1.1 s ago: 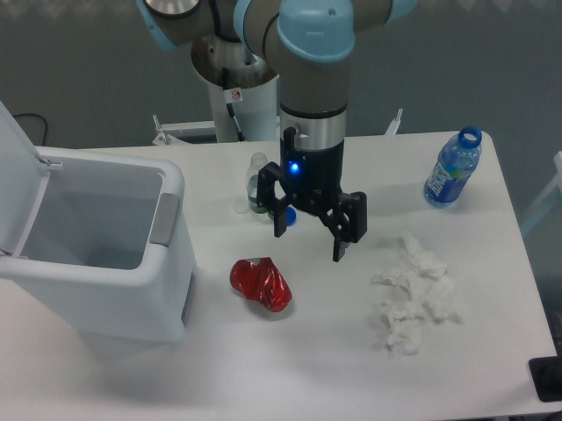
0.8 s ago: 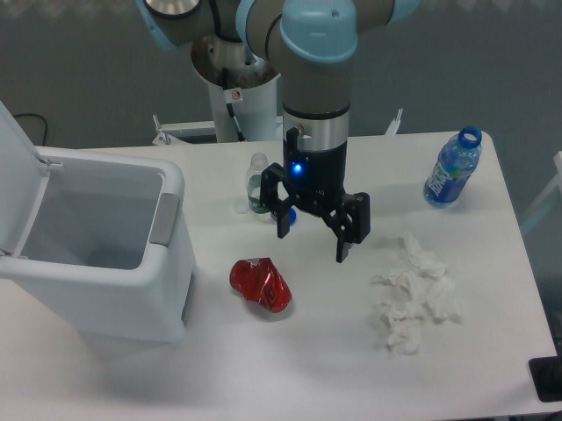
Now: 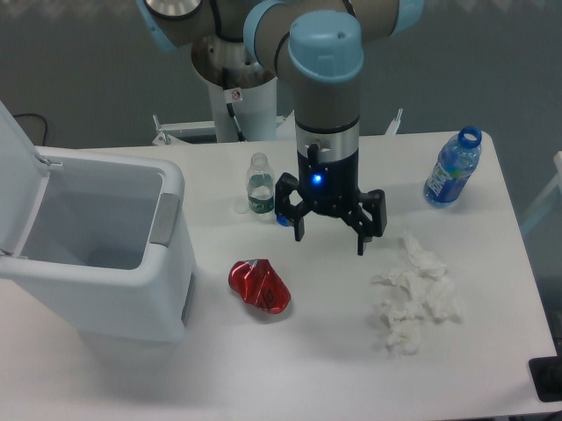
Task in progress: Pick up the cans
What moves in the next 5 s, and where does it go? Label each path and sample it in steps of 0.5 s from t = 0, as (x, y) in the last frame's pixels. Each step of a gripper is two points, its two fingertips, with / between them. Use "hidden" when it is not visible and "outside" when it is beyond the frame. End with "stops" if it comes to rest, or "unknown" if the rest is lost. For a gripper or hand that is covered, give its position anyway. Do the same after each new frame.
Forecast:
gripper: (353, 252)/(298, 238) (364, 235)/(308, 244) (362, 243)/(316, 267) (332, 268)/(284, 289) (324, 274)/(281, 299) (332, 279)/(293, 307) (328, 284)/(291, 314) (310, 288)/(273, 317) (305, 284)/(268, 313) (295, 285)/(259, 313) (292, 283)/(257, 311)

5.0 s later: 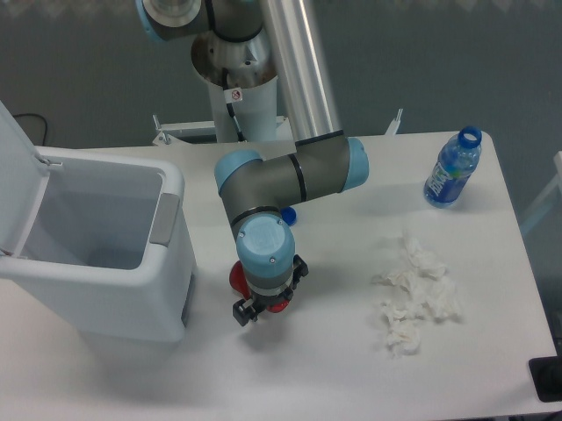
crushed red can: (261, 284) (258, 289) (257, 291) (258, 291) (258, 291) (258, 292) (258, 291) (266, 288) (295, 282) (325, 270) (335, 259)
gripper: (292, 283)/(257, 311) (286, 285)/(250, 313) (286, 291)/(249, 319) (289, 291)/(252, 320) (289, 291)/(256, 317) (288, 292)/(257, 316) (286, 293)/(260, 314) (289, 291)/(262, 312) (323, 288)/(290, 306) (347, 280)/(307, 287) (353, 283)/(313, 275)

